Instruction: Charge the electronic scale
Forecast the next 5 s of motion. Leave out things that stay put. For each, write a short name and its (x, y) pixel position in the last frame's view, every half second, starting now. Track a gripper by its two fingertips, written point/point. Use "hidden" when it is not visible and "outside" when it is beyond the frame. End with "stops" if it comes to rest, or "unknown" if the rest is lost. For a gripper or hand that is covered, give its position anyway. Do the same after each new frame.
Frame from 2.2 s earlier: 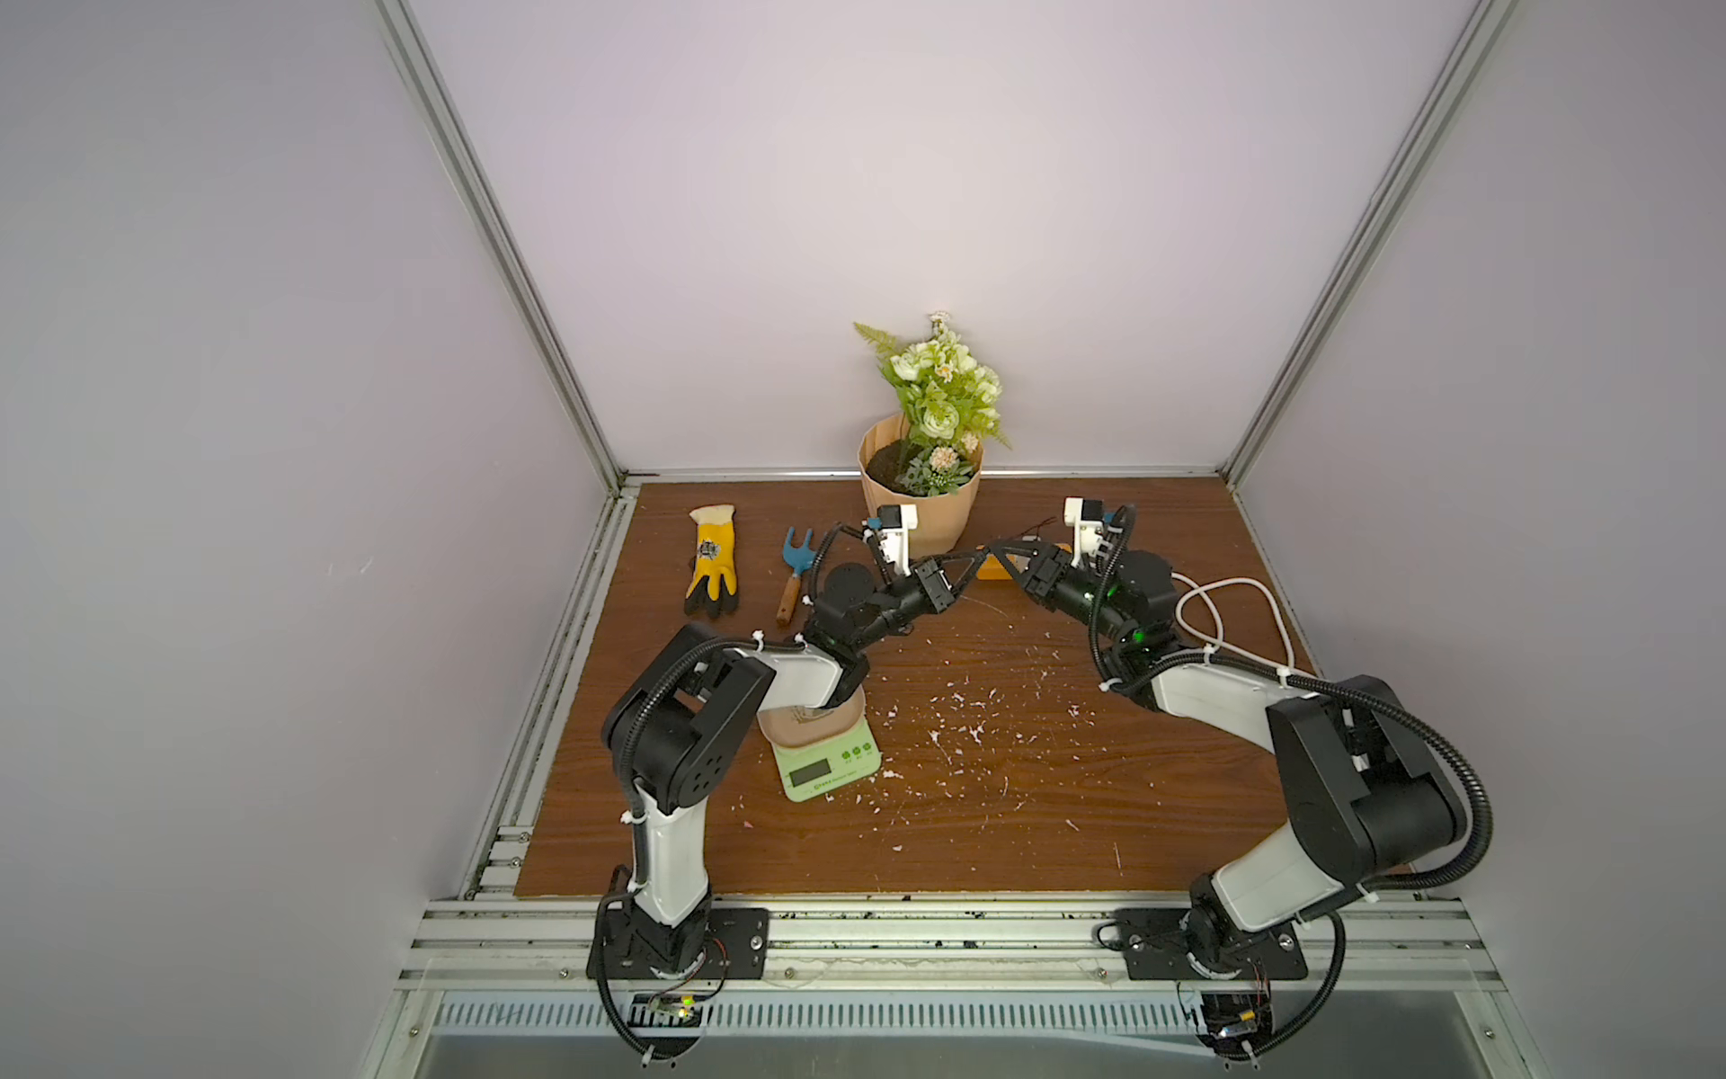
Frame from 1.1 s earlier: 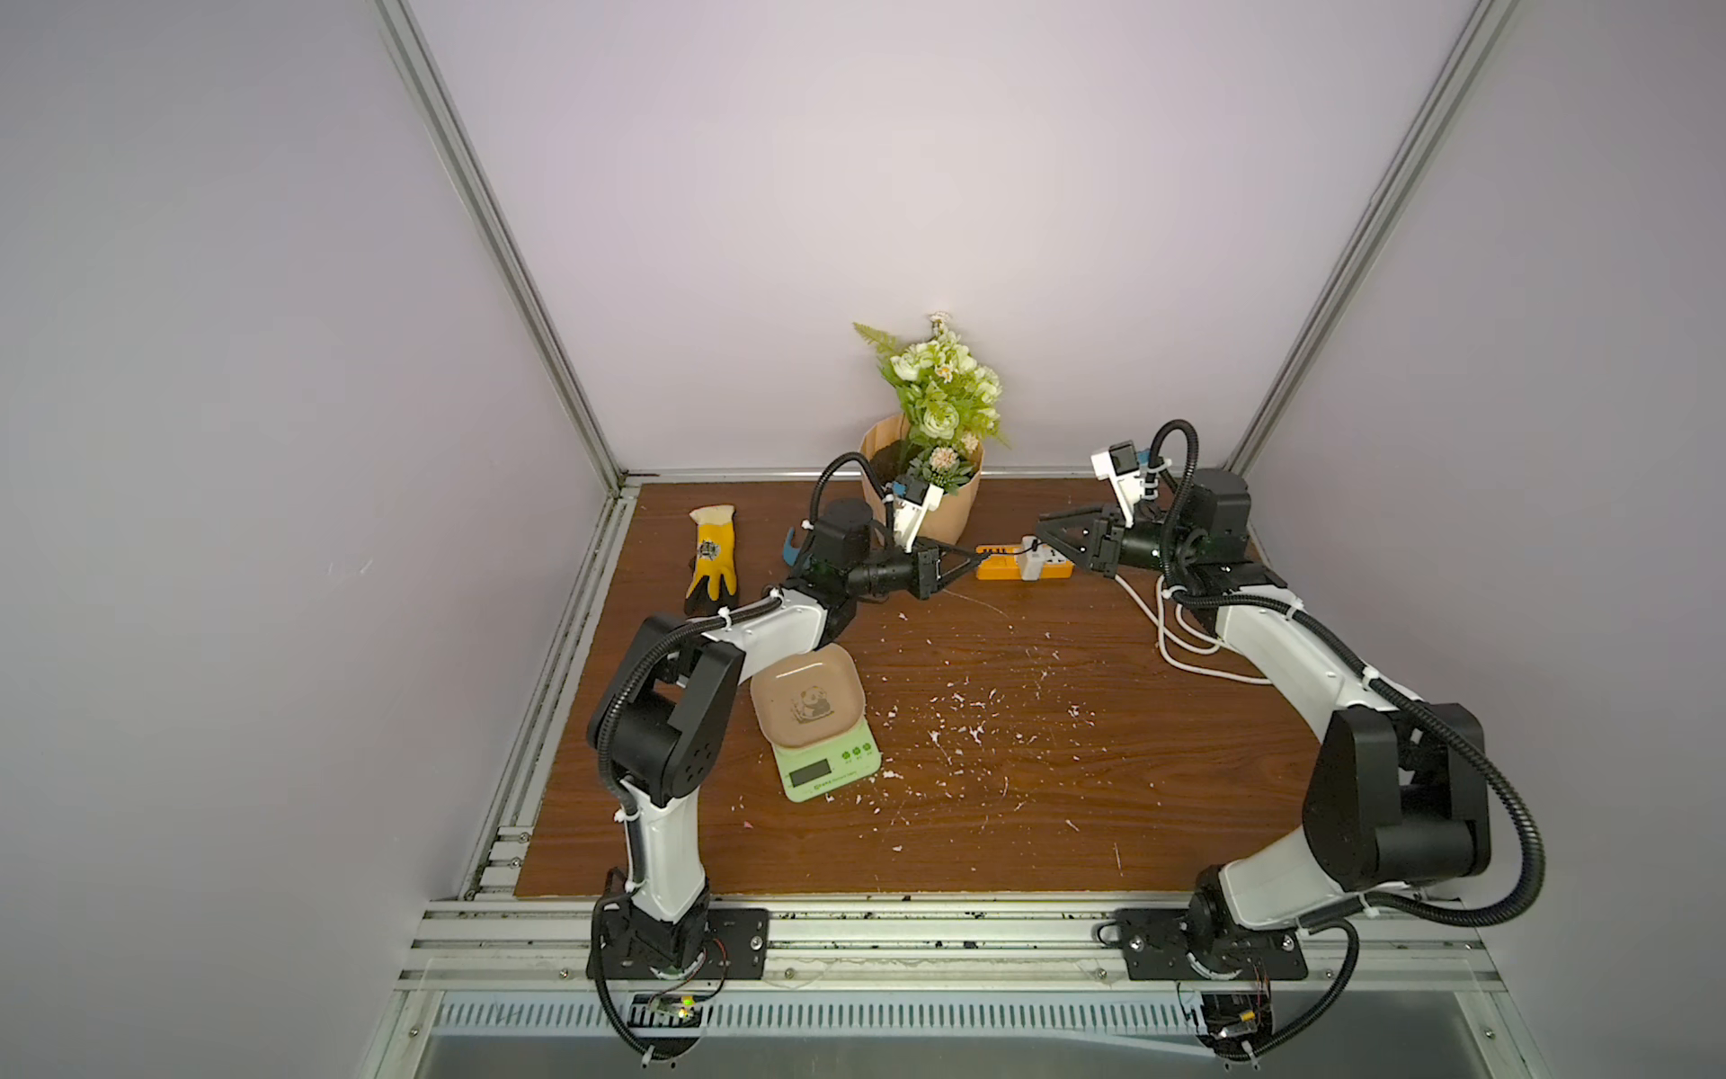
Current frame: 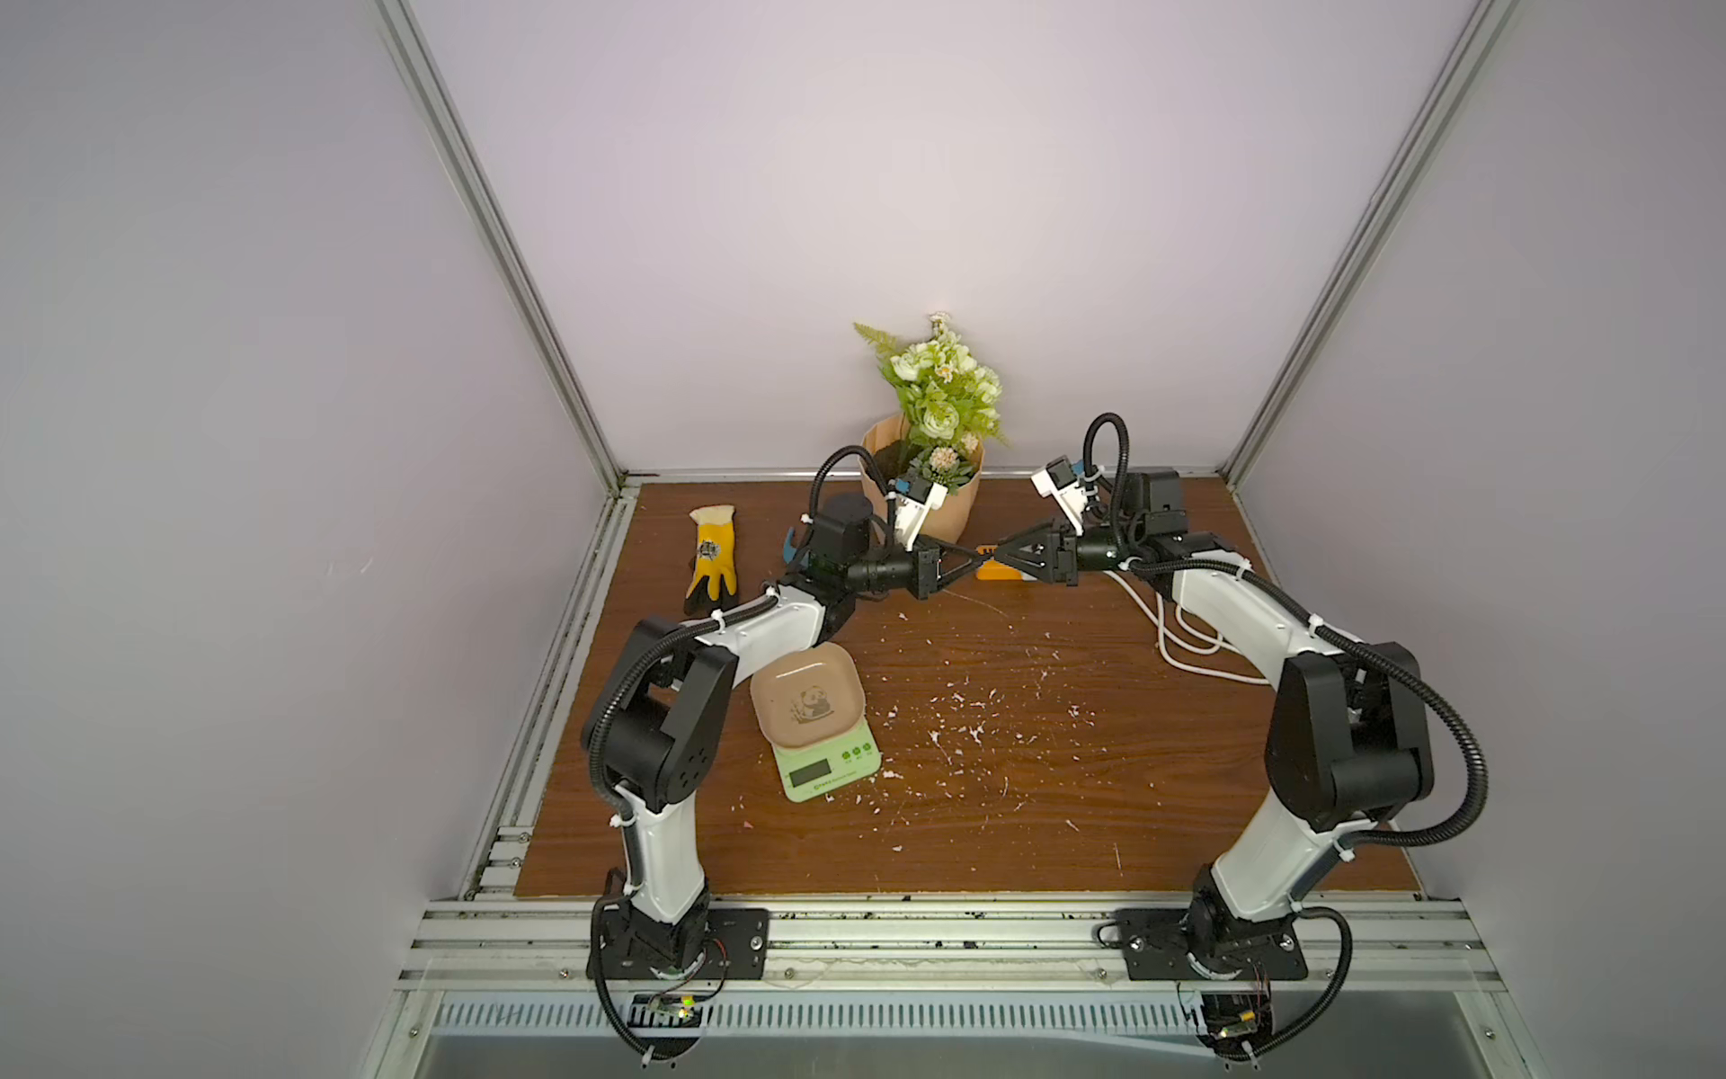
robot's left gripper: (979, 559)/(980, 559) (980, 559)/(981, 559) (981, 559)/(982, 560) (983, 557)/(983, 558) (983, 558)/(984, 558) (970, 545)/(987, 556) (846, 558)/(887, 554) (737, 688)/(783, 669) (737, 722)/(775, 705) (749, 728)/(780, 715) (774, 701)/(777, 700)

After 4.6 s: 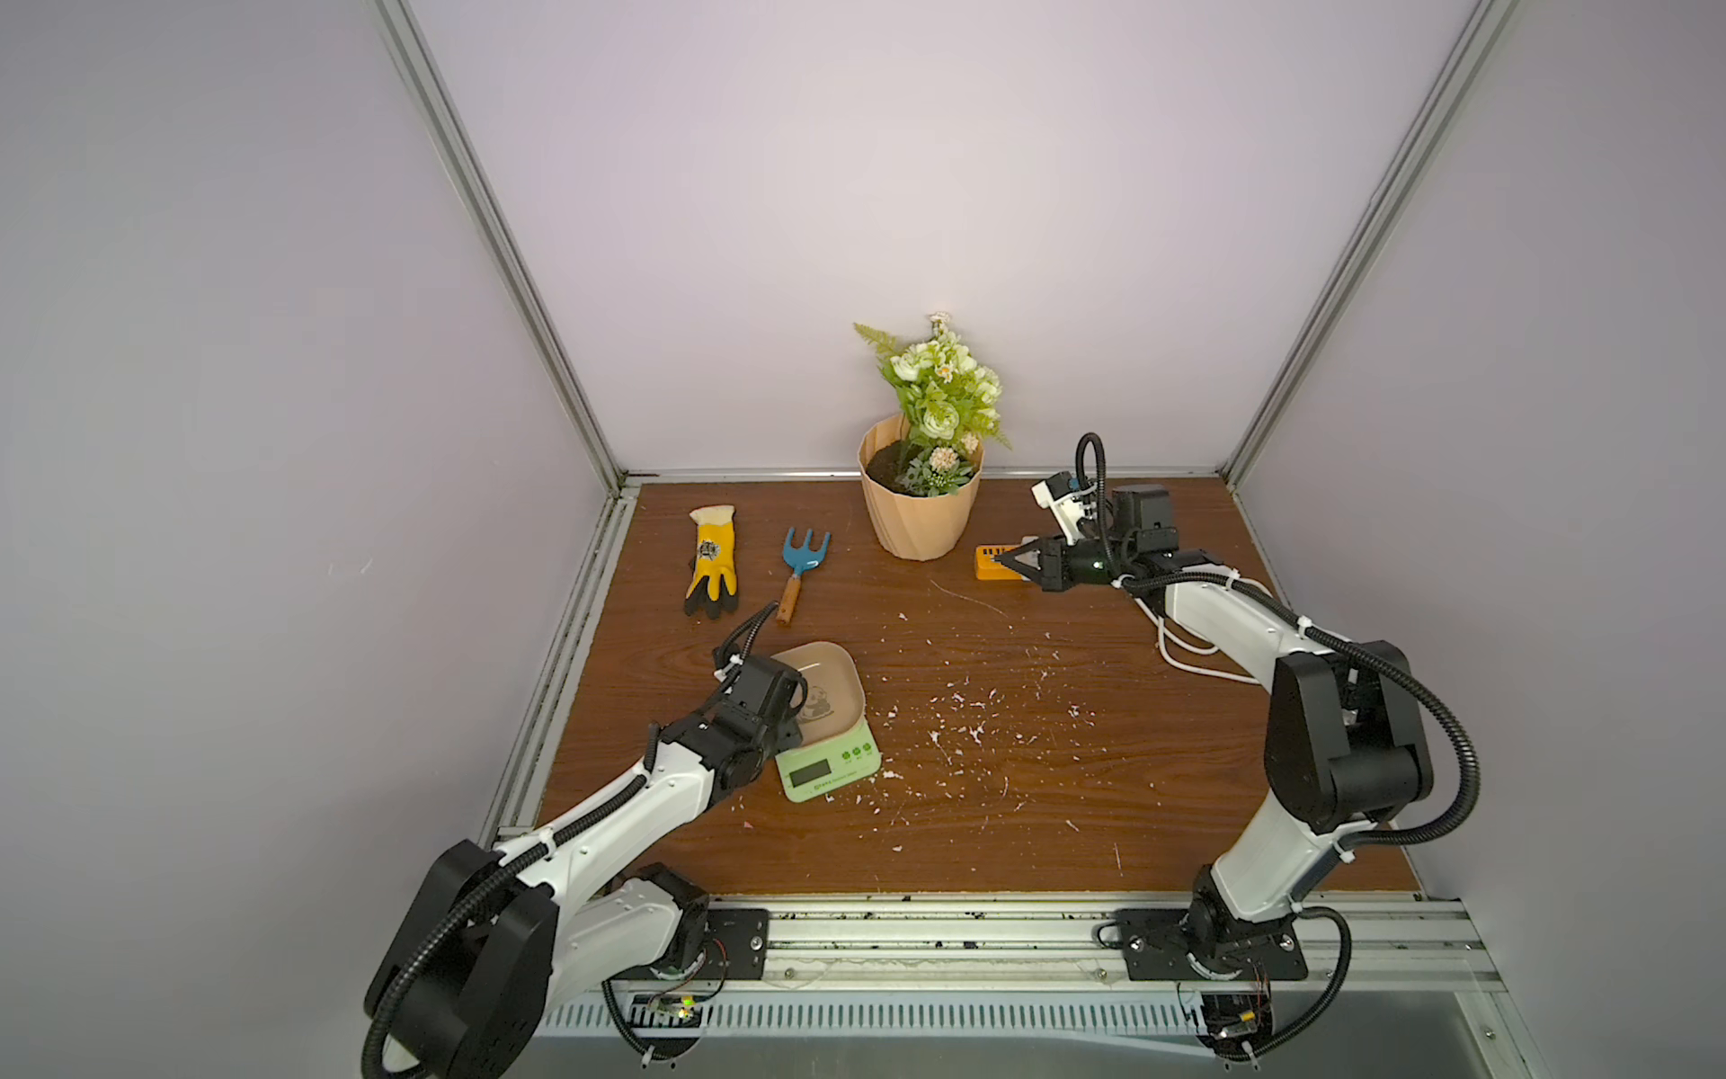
green electronic scale with beige tray: (820, 718) (828, 709) (855, 664) (860, 645) (885, 623) (886, 607) (887, 591) (895, 579) (903, 575) stops
thin black charging cable: (1027, 548) (1030, 553) (1030, 569) (1025, 580) (1022, 583) (1019, 588) stops
robot's left gripper: (754, 727)/(779, 716) (777, 696)/(780, 695) (806, 644)/(810, 643) (816, 627)/(819, 626) (843, 605)/(845, 604) (847, 593)/(849, 593) (846, 576)/(849, 576) (856, 565)/(858, 565) (865, 558)/(867, 557) stops
robot's right gripper: (1003, 555)/(1004, 555) (1005, 560)/(1006, 559) (1001, 578)/(1002, 578) (994, 591)/(995, 591) (988, 595)/(989, 595) (982, 609)/(983, 608) stops

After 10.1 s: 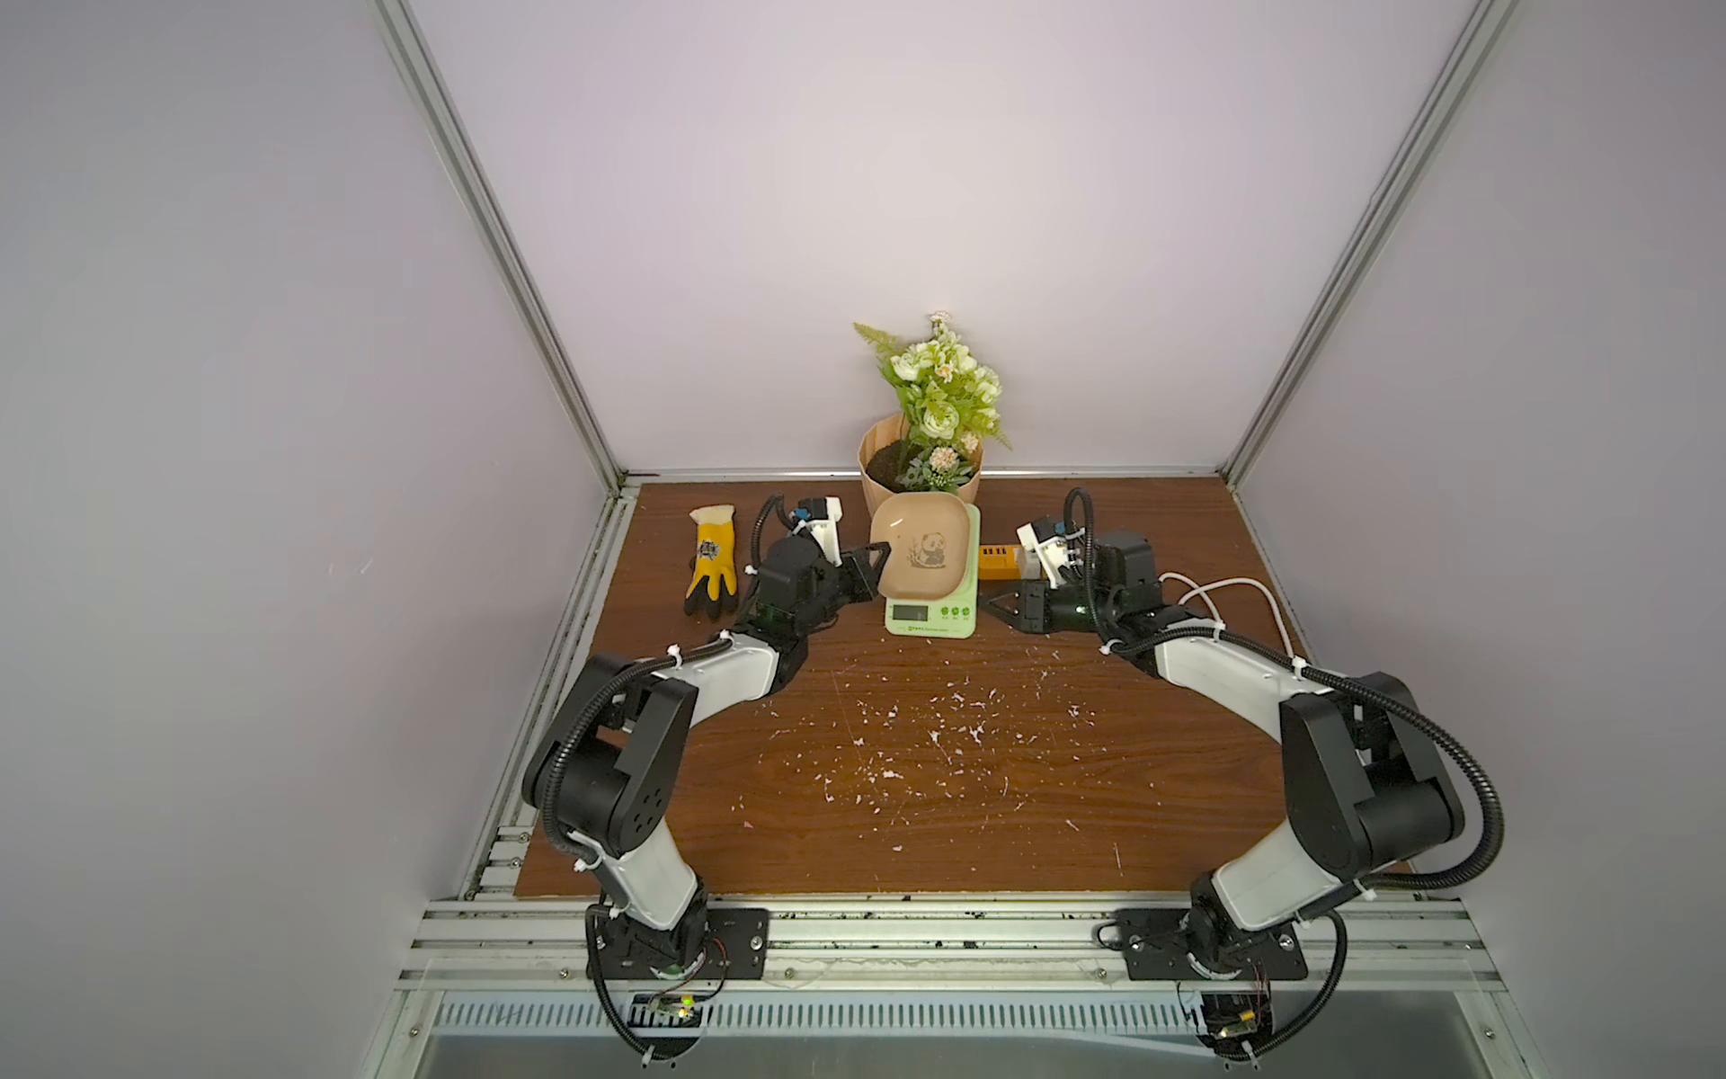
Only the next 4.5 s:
green electronic scale with beige tray: (925, 564) (941, 575) (950, 603) stops
thin black charging cable: (1022, 591) (1033, 597) (1042, 616) stops
robot's left gripper: (888, 548)/(890, 548) (899, 556)/(901, 555) (913, 589)/(916, 588) (903, 601)/(906, 600) (904, 602)/(907, 601) (897, 595)/(922, 585) (804, 537)/(870, 525) (646, 644)/(712, 625) (658, 643)/(723, 631) (659, 641)/(724, 630)
robot's right gripper: (978, 600)/(984, 599) (989, 584)/(1006, 579) (1032, 574)/(1052, 572) (1040, 573)/(1061, 574) (1045, 572)/(1065, 573) (1065, 564)/(1087, 566) (1142, 555)/(1194, 575) (1173, 606)/(1239, 631) (1154, 612)/(1220, 625) (1137, 612)/(1203, 618)

